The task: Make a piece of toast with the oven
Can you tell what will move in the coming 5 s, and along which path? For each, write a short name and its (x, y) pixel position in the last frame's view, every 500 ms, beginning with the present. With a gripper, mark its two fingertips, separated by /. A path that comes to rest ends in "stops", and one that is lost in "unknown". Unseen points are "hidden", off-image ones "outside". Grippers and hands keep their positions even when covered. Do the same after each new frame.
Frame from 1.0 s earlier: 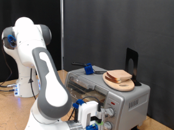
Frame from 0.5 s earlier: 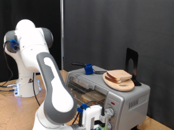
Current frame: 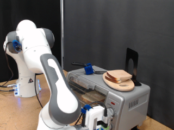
gripper: outside/(111, 120) outside/(112, 121) outside/(112, 121) outside/(112, 121) outside/(106, 118) outside/(107, 120) outside/(109, 122) outside/(110, 123) outside/(110, 121) outside/(107, 118) outside/(108, 123)

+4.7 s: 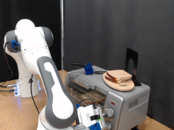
gripper: outside/(106, 117) outside/(108, 127) outside/(107, 127) outside/(107, 125) outside/(106, 126) outside/(106, 126) outside/(106, 127) outside/(107, 128) outside/(106, 126) outside/(104, 126) outside/(104, 126)

